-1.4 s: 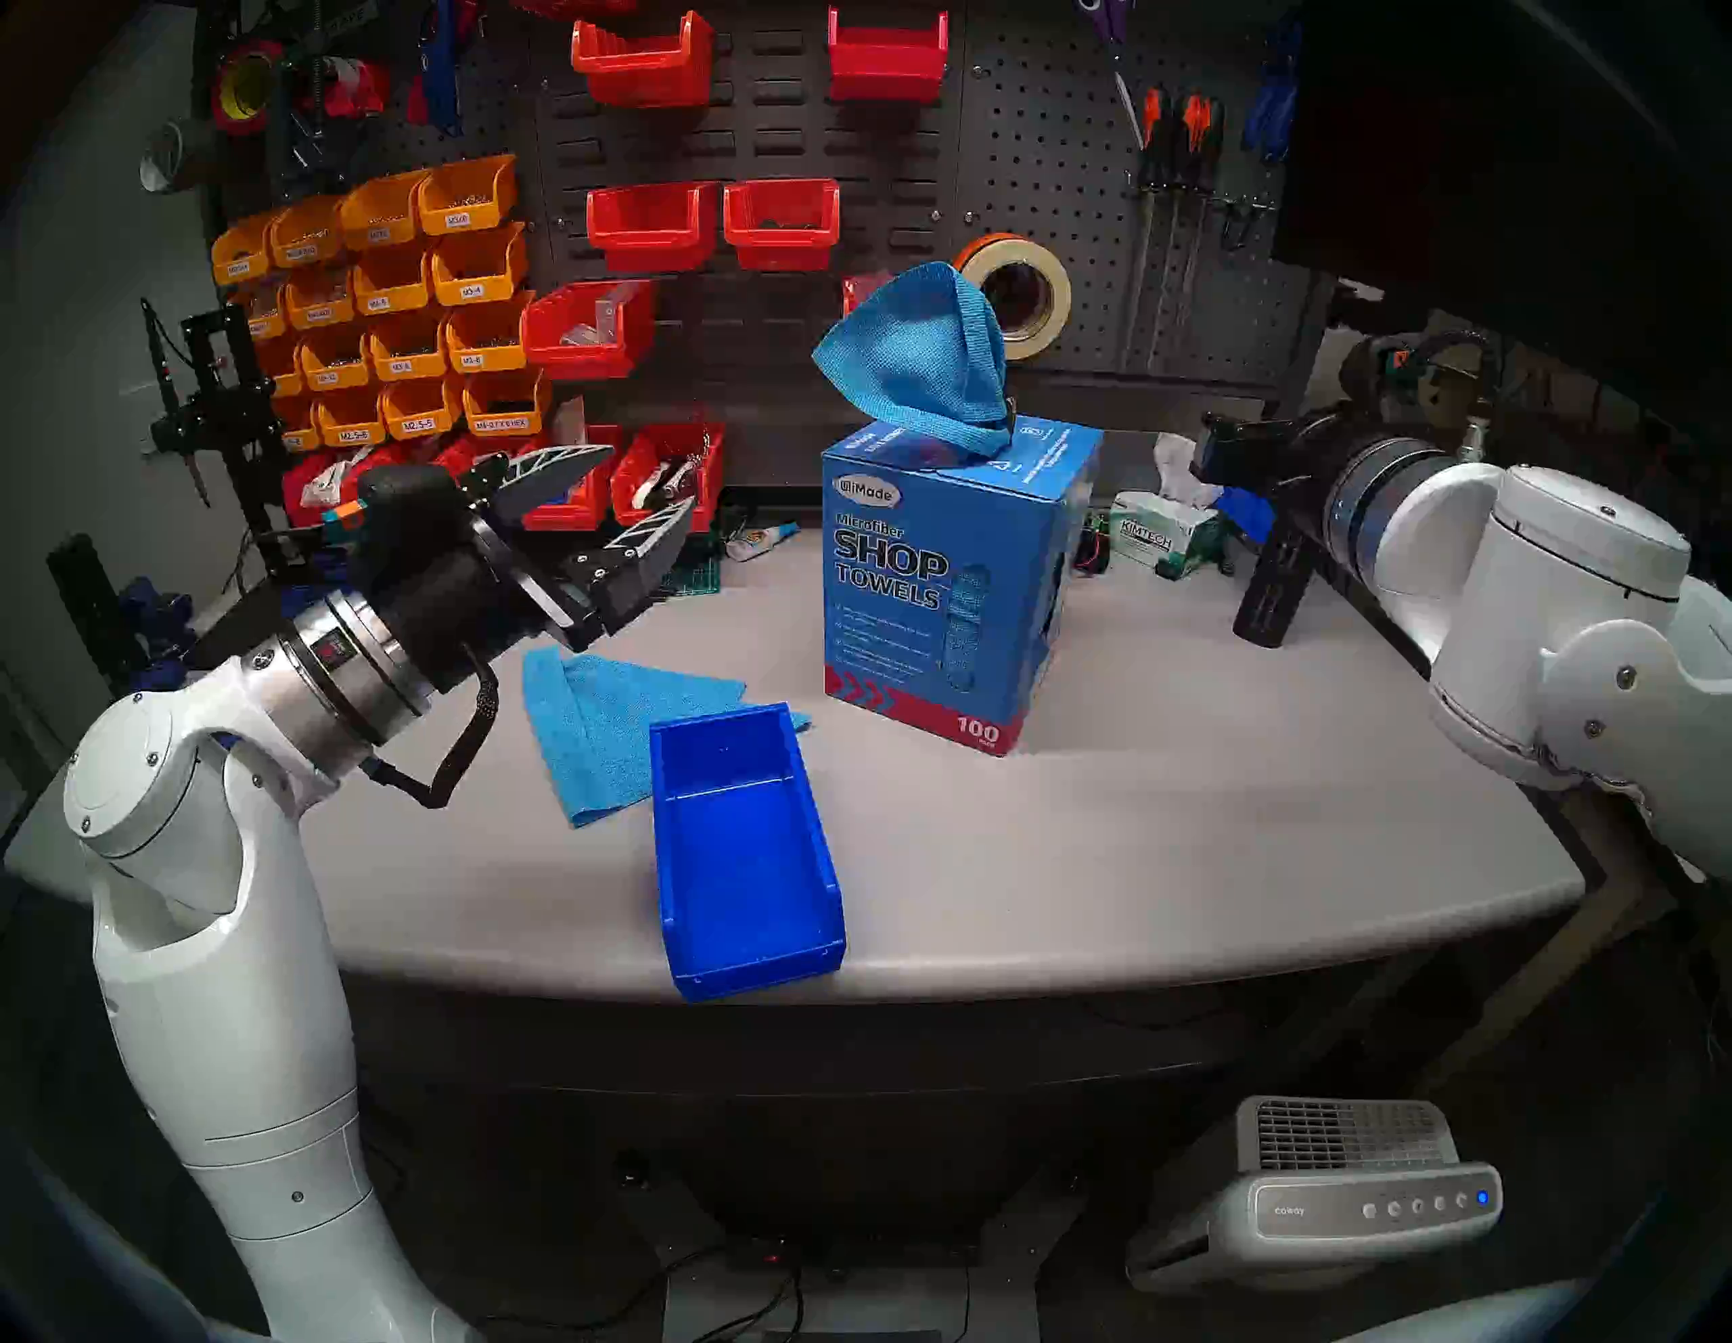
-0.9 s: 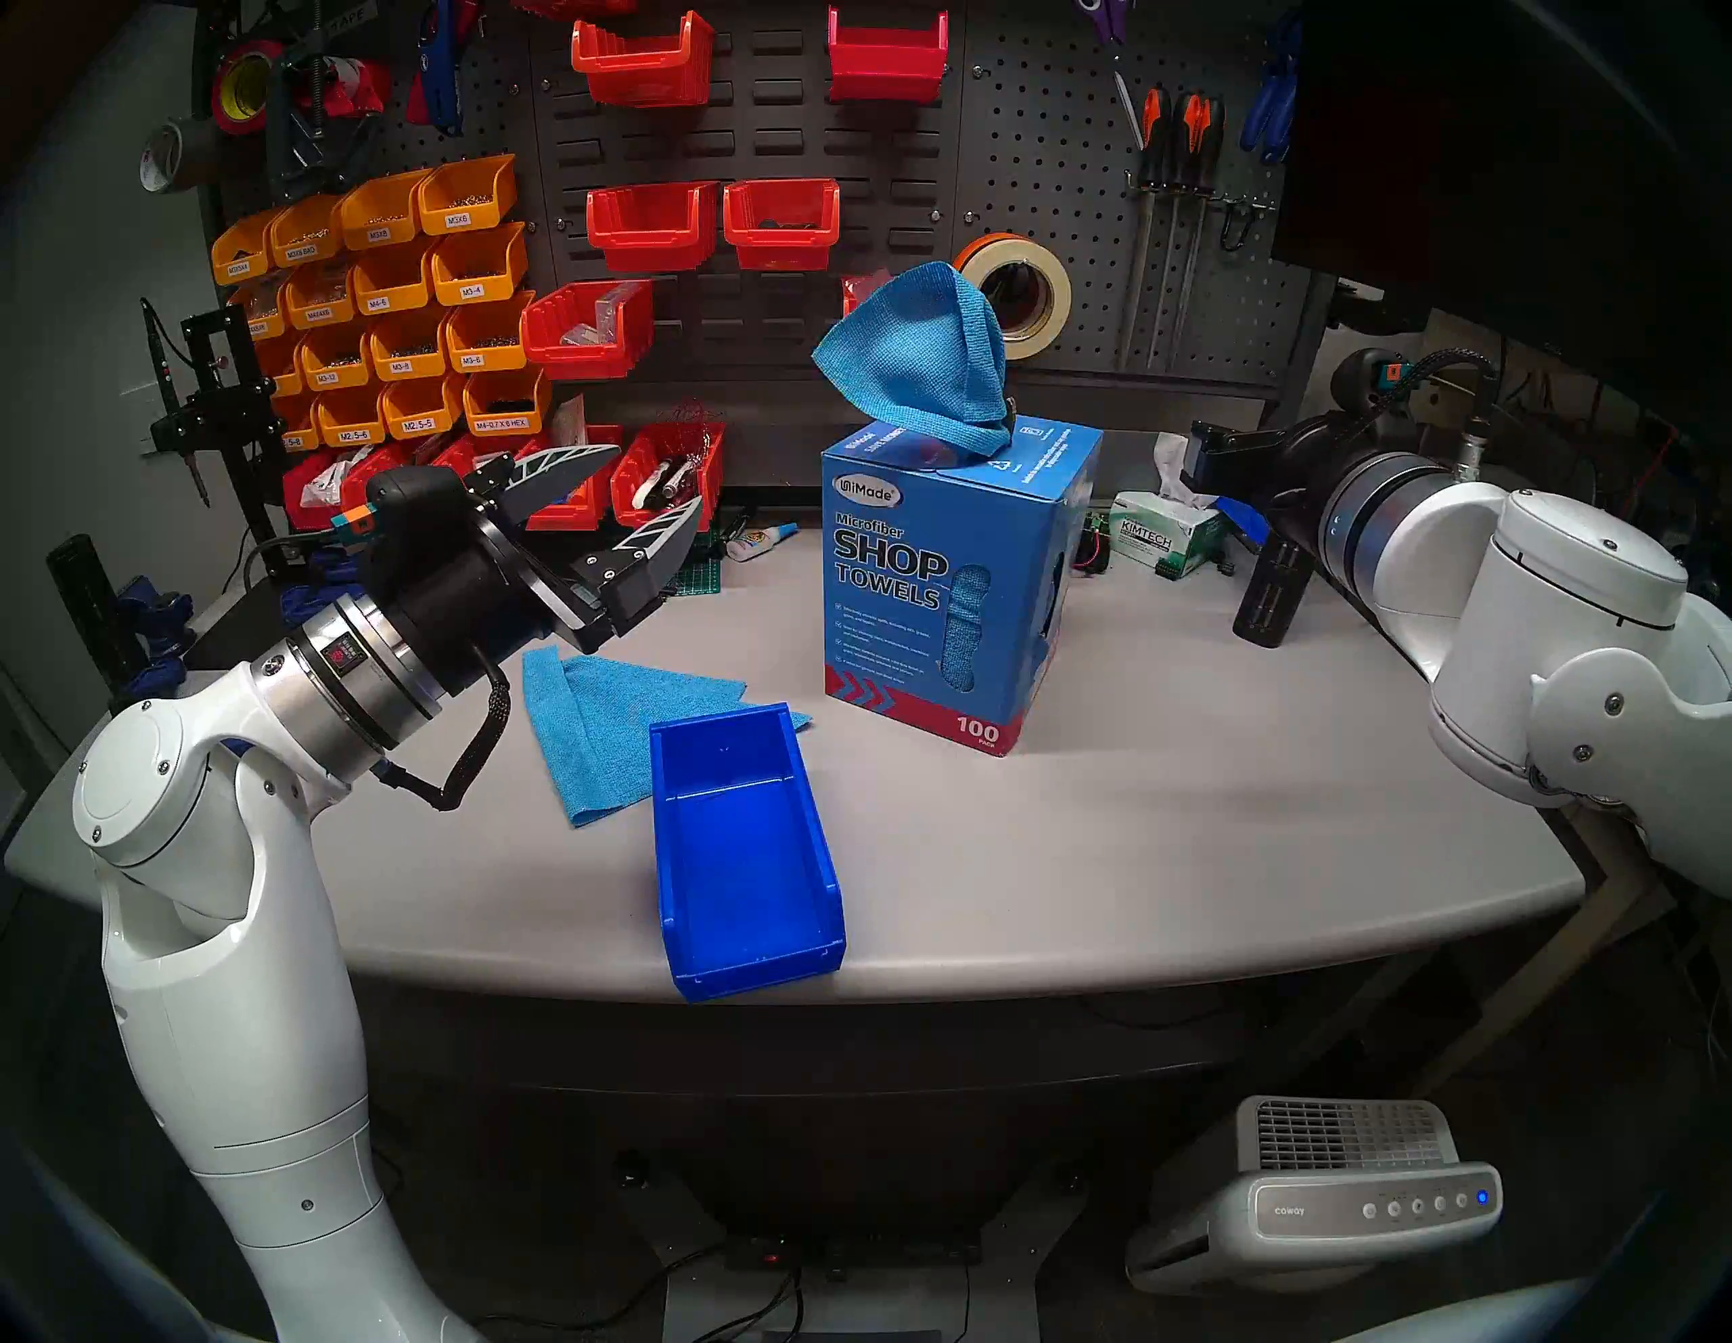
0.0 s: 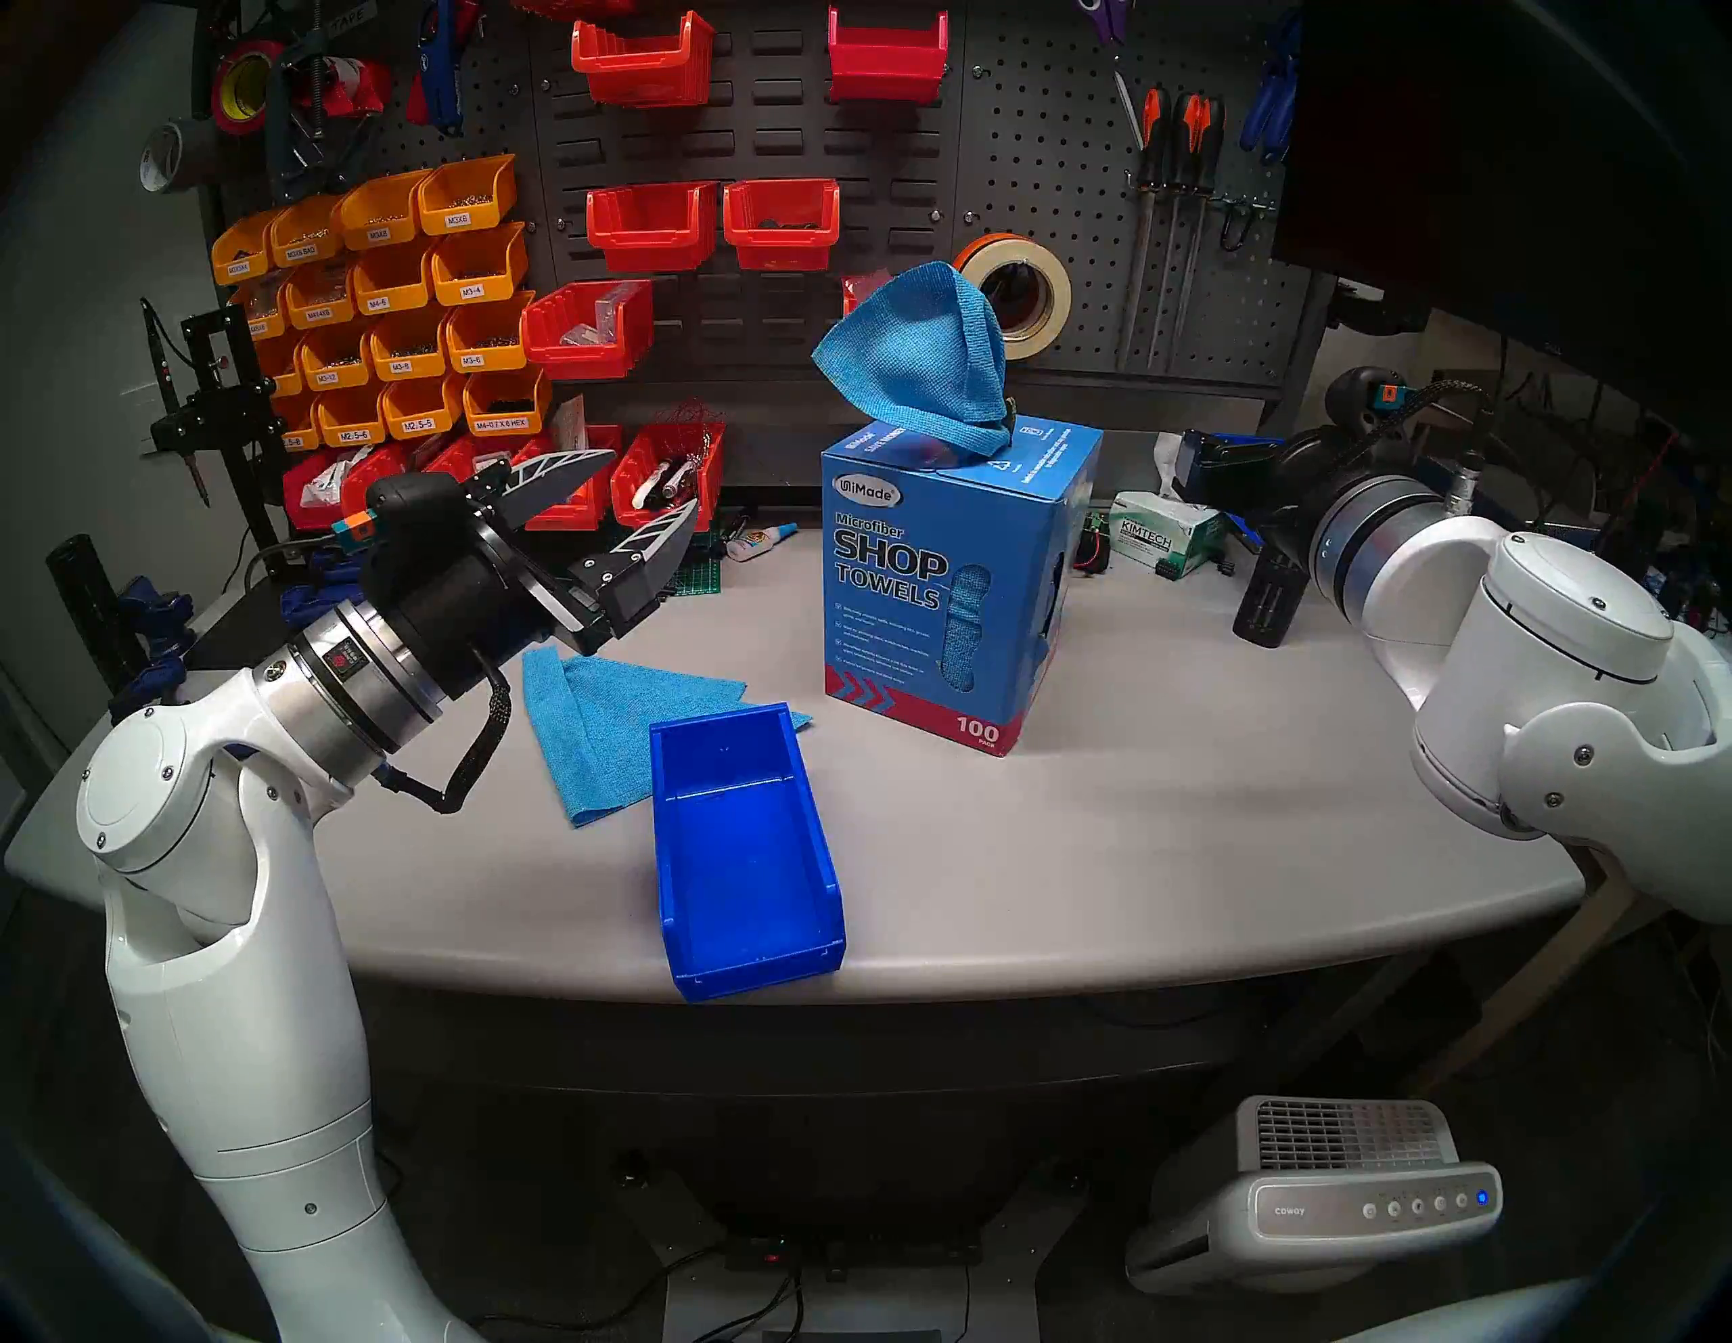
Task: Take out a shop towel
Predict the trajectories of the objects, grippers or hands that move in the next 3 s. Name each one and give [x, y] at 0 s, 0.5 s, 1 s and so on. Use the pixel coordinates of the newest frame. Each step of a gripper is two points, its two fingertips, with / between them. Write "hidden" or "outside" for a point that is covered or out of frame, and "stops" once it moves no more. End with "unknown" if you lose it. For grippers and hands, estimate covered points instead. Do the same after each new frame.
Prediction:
robot's left gripper: [559, 475]/[641, 531] [524, 476]/[606, 532] stops

